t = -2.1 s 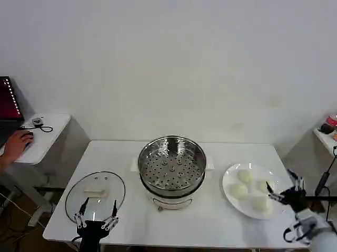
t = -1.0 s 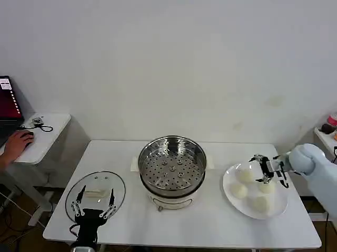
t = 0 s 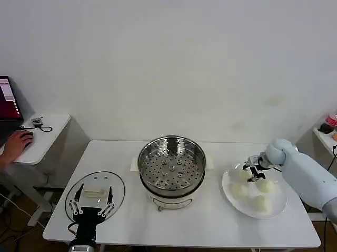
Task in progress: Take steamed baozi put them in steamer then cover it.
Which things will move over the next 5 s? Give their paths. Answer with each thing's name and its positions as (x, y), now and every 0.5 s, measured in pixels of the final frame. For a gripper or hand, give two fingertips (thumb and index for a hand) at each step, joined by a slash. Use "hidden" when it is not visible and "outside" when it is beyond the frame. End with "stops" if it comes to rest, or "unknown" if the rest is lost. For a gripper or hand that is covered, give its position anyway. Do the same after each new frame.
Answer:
white baozi: (245, 175) (249, 165) (226, 135) (189, 132) (171, 146) (172, 149) stops
robot's left gripper: (87, 183)/(112, 186) (87, 182)/(111, 185) (83, 181)/(108, 183) (75, 177)/(101, 179) (70, 178)/(96, 179) (69, 178)/(95, 179) (71, 178)/(97, 179) (81, 172)/(106, 176) (87, 169)/(112, 173) stops
robot's right gripper: (246, 183)/(241, 172) (248, 173)/(243, 161) (224, 142)/(218, 130) (186, 143)/(176, 133) (176, 152)/(164, 146) (178, 155)/(166, 151) (180, 154)/(165, 150) (206, 134)/(192, 123) (246, 162)/(236, 146) (246, 189)/(239, 173) (247, 201)/(241, 184)

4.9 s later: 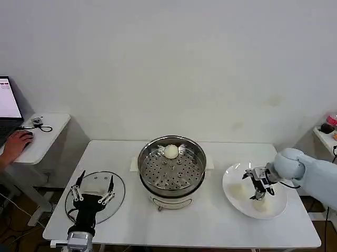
white baozi: (239, 191) (239, 191) (239, 191) (231, 165) (199, 140) (171, 151) (156, 163) (155, 165) stops
human hand: (15, 134)/(28, 132) (15, 134)/(28, 132) (14, 134)/(27, 132) (13, 134)/(26, 132) (15, 134)/(28, 131) (14, 134)/(26, 131) (12, 134)/(25, 132) (12, 134)/(25, 132) (11, 135)/(23, 132) stops
robot's left gripper: (88, 170)/(113, 174) (88, 171)/(113, 175) (89, 171)/(113, 175) (89, 170)/(113, 174) (83, 168)/(108, 172) (80, 167)/(105, 171) (79, 166)/(104, 170) (79, 166)/(104, 170) (82, 166)/(107, 170) (89, 167)/(114, 172) (94, 171)/(118, 176)
robot's right gripper: (247, 200)/(241, 183) (243, 200)/(238, 185) (240, 199)/(237, 186) (234, 169)/(231, 156) (193, 148)/(189, 134) (163, 159)/(161, 145) (156, 171)/(155, 158) (155, 174)/(153, 158) (160, 166)/(159, 149) (213, 159)/(209, 141) (259, 190)/(253, 172)

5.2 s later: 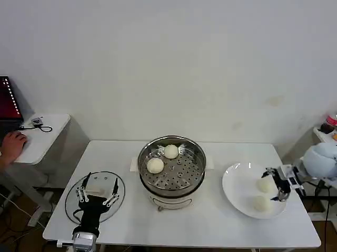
white baozi: (261, 204) (261, 204) (261, 204) (260, 196) (259, 182) (231, 145) (192, 149) (178, 166) (172, 180) stops
robot's left gripper: (94, 172)/(118, 177) (93, 174)/(117, 179) (93, 175)/(116, 179) (93, 175)/(115, 179) (90, 173)/(113, 178) (86, 170)/(110, 175) (79, 168)/(104, 172) (71, 170)/(97, 172) (69, 170)/(96, 173) (71, 168)/(98, 171) (73, 165)/(99, 168)
robot's right gripper: (268, 200)/(260, 182) (268, 213)/(260, 195) (264, 213)/(256, 196) (261, 211)/(256, 198) (260, 198)/(255, 185) (234, 152)/(229, 139) (191, 157)/(181, 145) (178, 179)/(166, 171) (179, 188)/(165, 182) (182, 186)/(165, 178) (196, 156)/(182, 142)

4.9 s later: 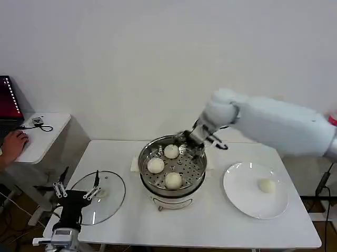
white baozi: (267, 185) (267, 185) (267, 185) (267, 185) (267, 185) (268, 184) (266, 171) (240, 152) (194, 146) (186, 159) (188, 162)
robot's left gripper: (72, 166)/(98, 169) (79, 163)/(105, 168) (84, 165)/(108, 170) (82, 168)/(106, 173) (81, 168)/(105, 173) (81, 168)/(106, 172) (82, 167)/(106, 171) (81, 164)/(105, 169) (79, 164)/(103, 168) stops
robot's right gripper: (189, 163)/(174, 150) (241, 156)/(232, 140) (274, 184)/(268, 167) (275, 194)/(270, 178) (270, 196)/(266, 181) (270, 193)/(267, 182) (271, 185)/(268, 174) (242, 151)/(240, 139) (189, 149)/(187, 135) (186, 166)/(185, 154) (189, 171)/(189, 157)

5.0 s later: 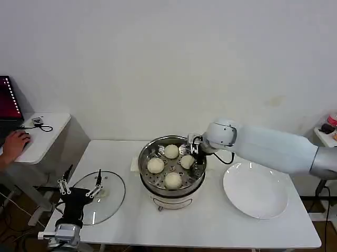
glass lid with white handle: (95, 198) (95, 198) (95, 198) (95, 198) (95, 198) (95, 198) (95, 198) (95, 198) (95, 198) (94, 197) (90, 189)
robot's left gripper: (76, 164)/(101, 168) (77, 163)/(102, 168) (78, 166)/(102, 170) (83, 175)/(106, 179) (86, 180)/(106, 188) (95, 190)/(103, 202) (94, 189)/(97, 201) (94, 180)/(95, 191) (94, 175)/(96, 187) (97, 181)/(97, 181) (94, 178)/(94, 178)
robot's right gripper: (189, 171)/(189, 157) (188, 168)/(188, 151) (185, 153)/(187, 135) (183, 126)/(195, 109) (239, 132)/(259, 125) (275, 159)/(299, 156) (286, 167)/(312, 166) (289, 172)/(315, 171) (289, 174)/(315, 173) (288, 174)/(314, 174) (281, 173)/(307, 172)

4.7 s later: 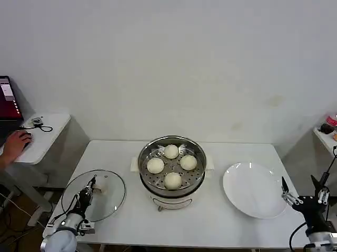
glass lid with white handle: (94, 196) (88, 185) (105, 164) (124, 149) (154, 155) (170, 160) (172, 163) stops
robot's left gripper: (97, 181)/(97, 181) (90, 171)/(90, 171) (86, 141)/(86, 141) (122, 130)/(122, 130) (156, 136)/(156, 136) (174, 141)/(174, 141) (176, 145)/(176, 145) (176, 139)/(176, 152) (171, 141)/(173, 154) (150, 150)/(162, 163) (97, 177)/(120, 180)
robot's right gripper: (286, 174)/(312, 174) (278, 173)/(303, 171) (269, 174)/(293, 172) (259, 177)/(282, 174) (251, 179)/(274, 176) (248, 180)/(270, 177) (246, 180)/(267, 177) (244, 180)/(265, 177) (243, 181)/(264, 178) (245, 183)/(266, 180) (240, 187)/(260, 183)

